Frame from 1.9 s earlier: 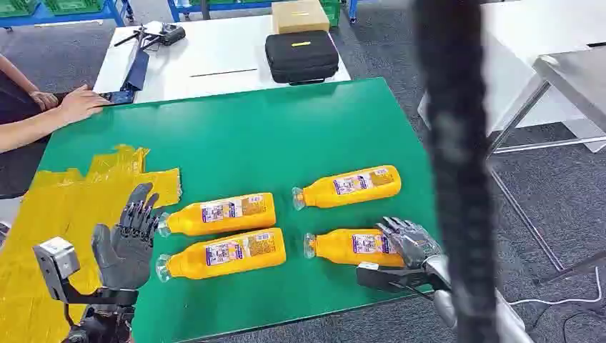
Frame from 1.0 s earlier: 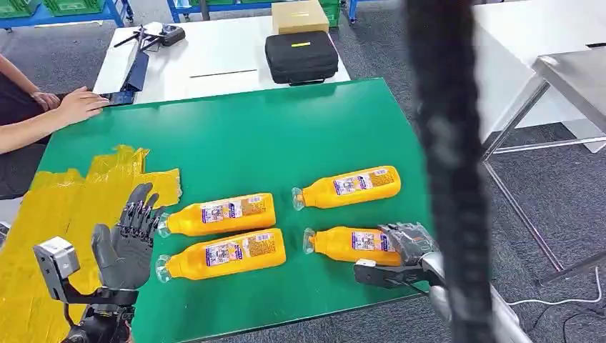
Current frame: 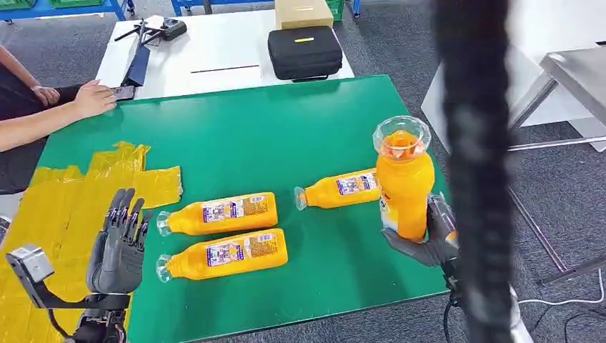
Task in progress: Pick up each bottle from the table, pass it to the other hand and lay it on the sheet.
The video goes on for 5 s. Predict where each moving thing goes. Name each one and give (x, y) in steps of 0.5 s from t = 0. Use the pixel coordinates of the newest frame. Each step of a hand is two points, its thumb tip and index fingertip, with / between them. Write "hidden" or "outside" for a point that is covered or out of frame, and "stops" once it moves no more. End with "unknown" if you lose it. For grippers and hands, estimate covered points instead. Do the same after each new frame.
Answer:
orange detergent bottle: (405, 185) (321, 156) (246, 144) (204, 150) (185, 155) (167, 167) (162, 174) (136, 172) (66, 170) (105, 208) (111, 220)
left robot hand: (115, 228)/(120, 191) (166, 207)/(155, 157) (194, 185)/(170, 137) (206, 171)/(176, 131) (208, 167)/(178, 130) (202, 169)/(178, 133) (196, 172)/(178, 151) (174, 170)/(145, 150) (108, 164)/(49, 149) (117, 207)/(114, 181) (123, 222)/(123, 194)
right robot hand: (383, 230)/(426, 195) (320, 204)/(348, 160) (264, 194)/(277, 142) (232, 197)/(240, 144) (215, 204)/(223, 151) (200, 211)/(206, 160) (195, 216)/(202, 167) (200, 223)/(204, 173) (234, 234)/(231, 192) (225, 252)/(220, 207) (223, 265)/(217, 219)
human hand on the right: (97, 81)/(114, 92) (95, 77)/(112, 91) (95, 77)/(112, 92) (97, 78)/(115, 92) (96, 76)/(114, 91) (95, 75)/(113, 90) (96, 77)/(113, 91) (83, 78)/(99, 89) (43, 98)/(57, 99) (24, 143)/(41, 137) (24, 144)/(40, 137)

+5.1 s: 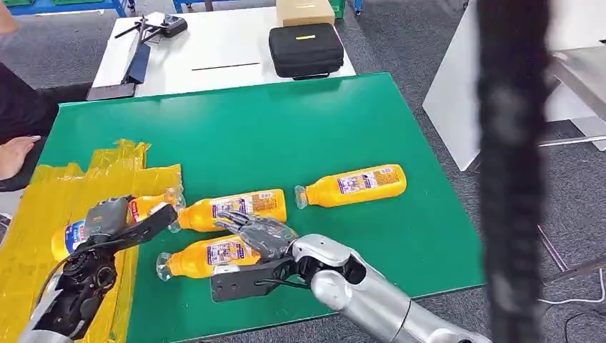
orange detergent bottle: (113, 224) (116, 223) (116, 223) (117, 222) (112, 210) (82, 84) (100, 77) stops
orange detergent bottle: (225, 255) (228, 254) (231, 254) (231, 258) (218, 270) (219, 266) (241, 224) (259, 188) (246, 159) (227, 160) (205, 164)
left robot hand: (125, 226)/(125, 198) (133, 206)/(116, 181) (116, 179)/(95, 157) (82, 168)/(76, 140) (69, 166)/(71, 133) (67, 165)/(71, 132) (58, 177)/(39, 154) (97, 199)/(69, 165) (169, 205)/(164, 152) (190, 181)/(188, 143) (199, 174)/(193, 144)
right robot hand: (223, 269)/(216, 223) (231, 277)/(231, 230) (245, 274)/(251, 233) (252, 272)/(258, 233) (245, 282)/(242, 240) (246, 282)/(245, 237) (275, 268)/(275, 215) (285, 242)/(292, 185) (272, 215)/(281, 159) (255, 214)/(264, 159) (236, 214)/(245, 160)
human hand on the left: outside outside outside outside outside (41, 49)/(48, 61) (40, 91)/(58, 89) (41, 91)/(56, 89) (66, 90)/(84, 89) (82, 93)/(102, 87) (81, 93)/(100, 88)
human hand on the right: (24, 144)/(40, 137) (23, 143)/(39, 137) (30, 144)/(46, 136) (46, 149)/(62, 140) (67, 198)/(82, 207) (75, 96)/(100, 113) (86, 88)/(106, 102) (62, 76)/(77, 85) (85, 64)/(100, 70) (105, 59)/(123, 61) (105, 59)/(124, 62)

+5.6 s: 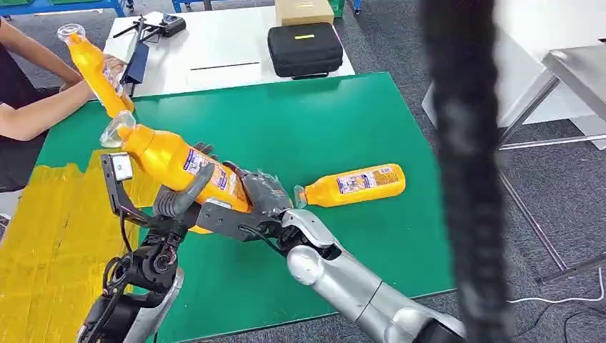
orange detergent bottle: (181, 168) (181, 169) (151, 145) (133, 164) (114, 184) (120, 213) (125, 208) (137, 217) (137, 217) (125, 188) (113, 159)
left robot hand: (209, 166)/(199, 145) (209, 166)/(200, 147) (190, 150)/(169, 127) (161, 169)/(144, 144) (132, 188)/(120, 161) (134, 216)/(129, 186) (138, 212)/(132, 187) (148, 175)/(134, 152) (98, 139)/(97, 120) (93, 146)/(93, 122) (88, 153)/(90, 123)
right robot hand: (215, 213)/(224, 162) (214, 213)/(223, 164) (219, 232)/(234, 190) (222, 232)/(236, 190) (226, 232)/(238, 190) (230, 222)/(241, 180) (230, 223)/(241, 181) (243, 226)/(255, 185) (256, 223)/(267, 183) (250, 224)/(261, 183) (244, 224)/(254, 183)
human hand on the left: (79, 94)/(98, 89) (71, 92)/(89, 88) (68, 93)/(86, 89) (67, 94)/(84, 93) (67, 96)/(81, 97) stops
human hand on the right: (106, 59)/(125, 64) (102, 63)/(117, 72) (102, 63)/(117, 70) (86, 54)/(99, 56) (71, 45)/(80, 41) (67, 45)/(76, 39) (59, 37)/(71, 39) (69, 60)/(82, 69) (80, 170)/(99, 183) (81, 155)/(93, 172) (81, 140)/(86, 160)

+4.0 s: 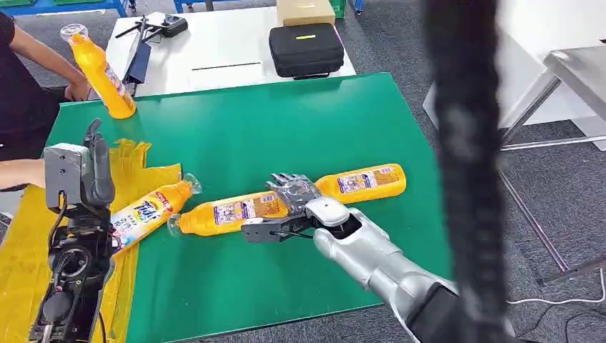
orange detergent bottle: (137, 217) (125, 188) (113, 159) (103, 133) (93, 108) (90, 99) stops
orange detergent bottle: (232, 214) (232, 213) (231, 212) (232, 213) (233, 215) (232, 223) (229, 237) (231, 236) (233, 235) (244, 209) (270, 145)
left robot hand: (98, 139)/(97, 120) (93, 146)/(93, 122) (88, 153)/(90, 123) (88, 162)/(92, 129) (90, 171)/(95, 136) (87, 176)/(95, 136) (80, 176)/(92, 133) (77, 176)/(90, 134) (74, 176)/(89, 135) (80, 175)/(89, 137) (98, 171)/(90, 141)
right robot hand: (256, 223)/(267, 183) (250, 224)/(261, 183) (244, 224)/(254, 183) (242, 228)/(252, 188) (242, 232)/(250, 194) (243, 242)/(250, 204) (244, 256)/(250, 216) (245, 254)/(252, 216) (246, 253)/(254, 217) (257, 236)/(267, 196) (283, 195)/(299, 145)
human hand on the left: (68, 96)/(80, 100) (68, 96)/(80, 100) (67, 96)/(80, 100) (67, 96)/(80, 100) (67, 96)/(80, 100) (68, 97)/(81, 101) (69, 100)/(82, 102) (69, 100)/(82, 102) (69, 100)/(82, 102) (62, 97)/(75, 100) (43, 92)/(55, 94)
human hand on the right: (80, 170)/(99, 183) (81, 155)/(93, 172) (81, 140)/(86, 160) (82, 130)/(92, 147) (83, 120)/(101, 133) (63, 130)/(81, 139) (28, 152)/(41, 157) (31, 149)/(44, 151) (34, 147)/(48, 146) (35, 145)/(49, 142) (32, 144)/(47, 140)

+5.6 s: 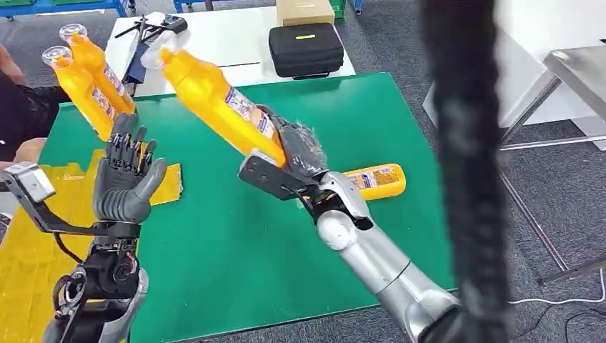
orange detergent bottle: (222, 104) (194, 118) (166, 131) (150, 143) (150, 152) (145, 166) (135, 189) (125, 212) (127, 218) (134, 217) (110, 201)
left robot hand: (162, 161)/(123, 116) (170, 153)/(136, 110) (178, 146)/(149, 105) (183, 143)/(157, 106) (183, 147)/(158, 116) (177, 160)/(156, 132) (163, 186)/(150, 156) (149, 211)/(143, 180) (140, 202)/(137, 176) (123, 177)/(123, 153) (105, 171)/(112, 142)
right robot hand: (253, 158)/(259, 106) (231, 173)/(237, 115) (209, 188)/(215, 124) (195, 201)/(201, 133) (191, 210)/(198, 140) (215, 211)/(222, 143) (281, 200)/(289, 140) (346, 188)/(355, 137) (368, 189)/(379, 147) (368, 191)/(381, 148) (359, 197)/(367, 158)
human hand on the left: (11, 82)/(23, 84) (14, 83)/(27, 88) (17, 83)/(31, 91) (19, 84)/(34, 93) (18, 84)/(33, 94) (17, 85)/(34, 94) (18, 85)/(35, 95) stops
human hand on the right: (31, 142)/(46, 138) (31, 143)/(46, 139) (30, 144)/(45, 141) (29, 144)/(44, 141) (29, 144)/(44, 141) (29, 144)/(44, 141) (31, 144)/(46, 141) (33, 144)/(49, 141) (49, 151)/(58, 161) (79, 191)/(68, 225) (80, 185)/(80, 208)

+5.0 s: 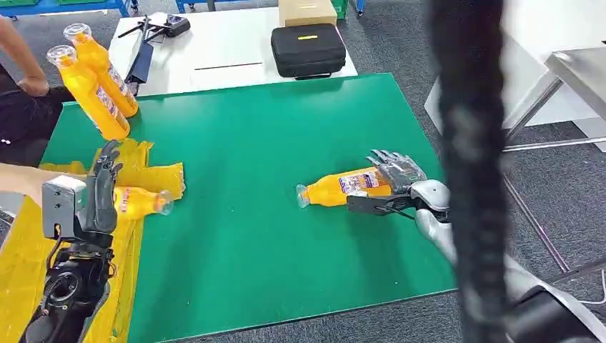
orange detergent bottle: (104, 77) (107, 78) (112, 80) (113, 81) (114, 81) (116, 82) (114, 83) (111, 83) (107, 80) (103, 76) (103, 76)
orange detergent bottle: (92, 98) (96, 99) (100, 101) (101, 101) (102, 102) (105, 103) (103, 104) (100, 105) (95, 103) (92, 99) (92, 99)
orange detergent bottle: (110, 201) (57, 116) (78, 87) (79, 87) (80, 88) (82, 89) (80, 90) (77, 91) (72, 87) (67, 82) (67, 82)
orange detergent bottle: (353, 187) (356, 188) (360, 191) (365, 194) (368, 198) (370, 203) (370, 206) (369, 208) (344, 183) (294, 139) (275, 128)
left robot hand: (105, 171)/(112, 142) (94, 170)/(108, 135) (92, 169)/(110, 132) (94, 167)/(112, 131) (94, 162)/(113, 125) (92, 155)/(115, 117) (84, 156)/(106, 118) (76, 159)/(98, 122) (115, 169)/(136, 133) (211, 185)/(218, 141) (262, 193)/(254, 135)
right robot hand: (359, 197)/(367, 158) (357, 208)/(361, 171) (361, 210)/(366, 175) (368, 211)/(374, 179) (370, 214)/(377, 184) (373, 220)/(381, 188) (373, 221)/(381, 191) (372, 221)/(380, 193) (344, 208)/(359, 179) (288, 182)/(315, 150) (268, 173)/(295, 140)
human hand on the right: (80, 185)/(80, 208) (51, 121)/(72, 146) (66, 98)/(85, 108) (56, 101)/(71, 100) (62, 111)/(73, 109) outside outside outside outside outside outside

